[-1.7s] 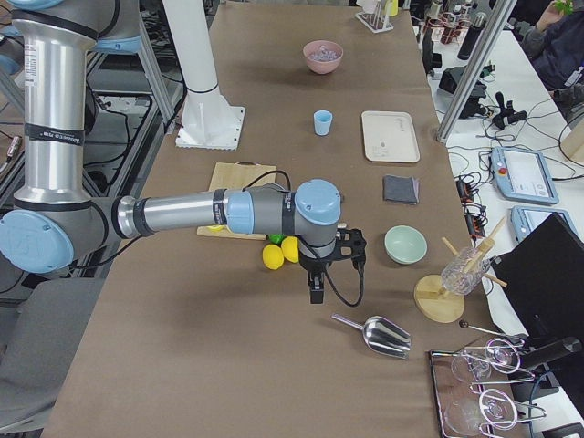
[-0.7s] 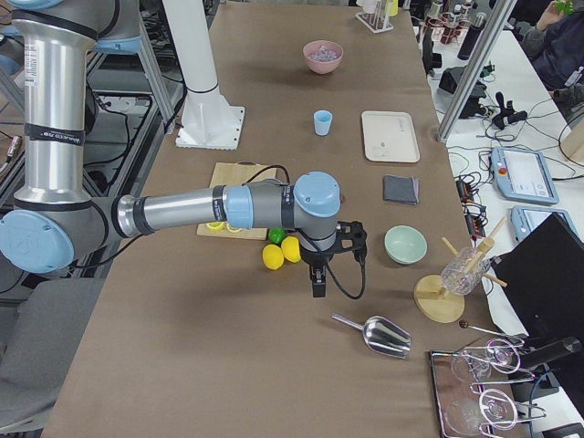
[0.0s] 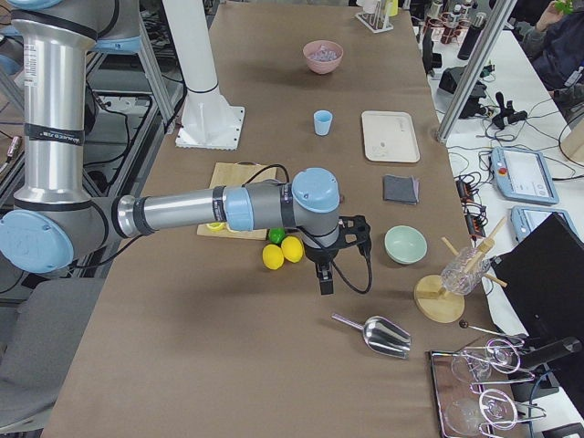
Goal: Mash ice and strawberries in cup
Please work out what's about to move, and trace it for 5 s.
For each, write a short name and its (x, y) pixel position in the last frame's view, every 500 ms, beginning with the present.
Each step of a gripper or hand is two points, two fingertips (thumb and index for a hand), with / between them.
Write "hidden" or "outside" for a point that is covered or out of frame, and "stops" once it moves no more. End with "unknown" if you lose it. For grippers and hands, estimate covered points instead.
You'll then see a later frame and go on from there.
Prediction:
robot's left gripper: outside outside outside/(333, 3) (333, 22)/(329, 29) (327, 43)/(324, 51) (322, 50)/(319, 59) (321, 53)/(317, 61) (320, 54)/(316, 62) stops

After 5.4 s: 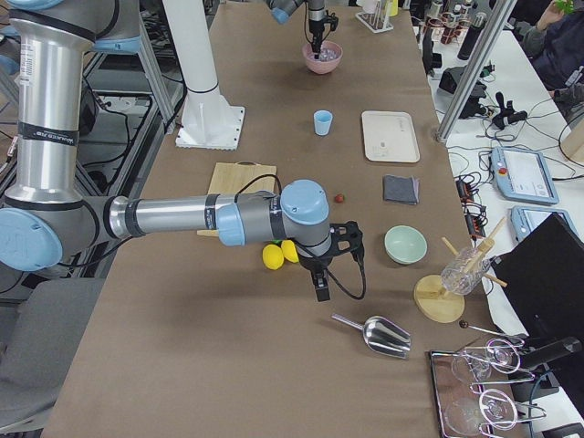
clear ice cube: (317, 58) (320, 56) (322, 55) (322, 61) (319, 75) (316, 89) (316, 99) (318, 106) (319, 112) hidden hidden
robot's left gripper: (317, 60)/(316, 63) (318, 58)/(316, 60) (320, 56)/(319, 59) (326, 63)/(325, 65) (323, 77)/(322, 80) (315, 92)/(314, 95) (315, 102)/(315, 105) (316, 109)/(316, 113) (319, 112)/(319, 115) (319, 105)/(319, 114) (316, 87)/(313, 96)

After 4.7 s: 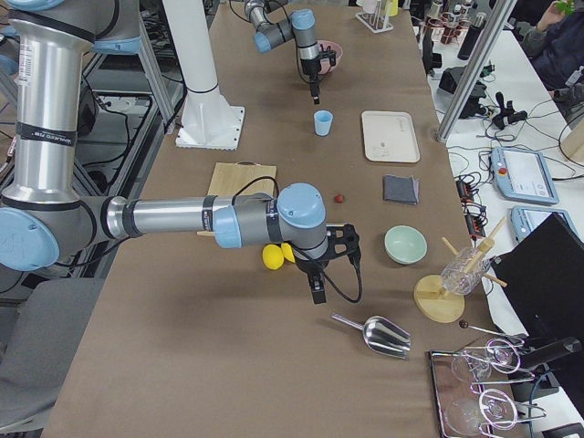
robot's left gripper: (317, 98)/(316, 107) (318, 77)/(315, 87) (328, 58)/(322, 67) (330, 49)/(324, 58) (326, 52)/(319, 60) (325, 53)/(318, 61) (324, 54)/(318, 62) stops

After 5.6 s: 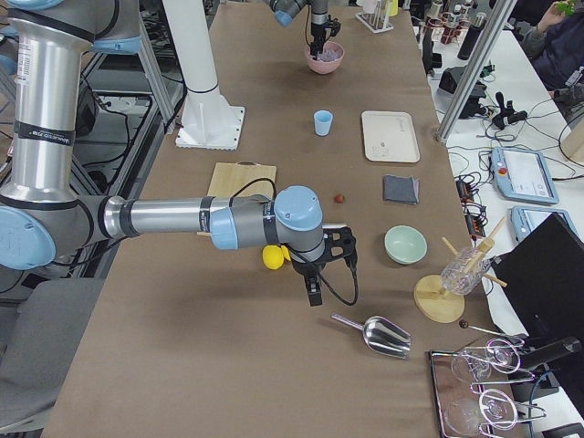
robot's left gripper: (319, 58)/(313, 65) (319, 58)/(314, 65) (319, 60)/(315, 65) (318, 62)/(317, 62) (319, 59)/(318, 59) (328, 55)/(324, 60) (337, 56)/(332, 63) (338, 56)/(333, 62) (338, 58)/(332, 63) stops

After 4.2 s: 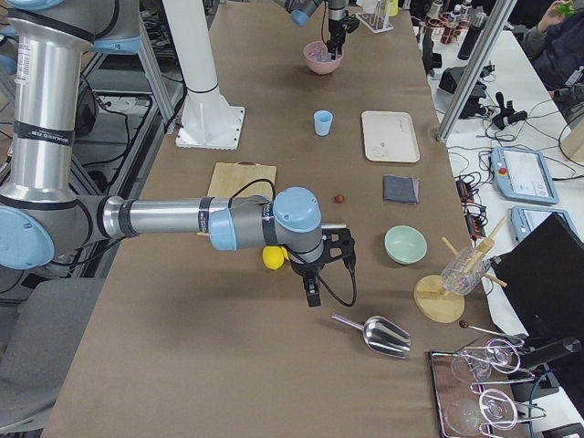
clear ice cube: (332, 58) (332, 58) (332, 58) (332, 58) (333, 55) (334, 52) (336, 51) (332, 68) (327, 87) (322, 105) hidden
hand on the right: (565, 14)/(559, 2) (568, 15)/(563, 3) (570, 15)/(566, 5) (573, 16)/(569, 6) (575, 17)/(572, 7) stops
robot's left gripper: (337, 58)/(332, 63) (336, 60)/(331, 65) (336, 61)/(331, 65) (336, 61)/(331, 65) (335, 62)/(332, 64) (336, 58)/(333, 60) (337, 55)/(334, 56) (332, 76)/(331, 78) (324, 97)/(324, 99) (320, 107)/(321, 109) (320, 107)/(321, 111)

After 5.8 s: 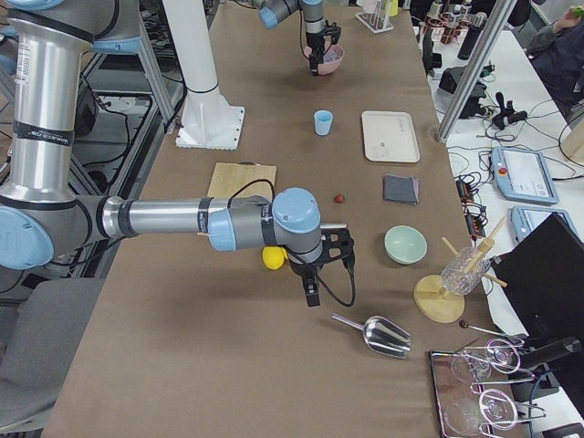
robot's left gripper: (320, 69)/(315, 80) (329, 50)/(322, 61) (332, 50)/(324, 60) (336, 50)/(328, 60) (337, 53)/(329, 62) (335, 54)/(328, 63) (334, 54)/(328, 63) (335, 56)/(330, 65) stops

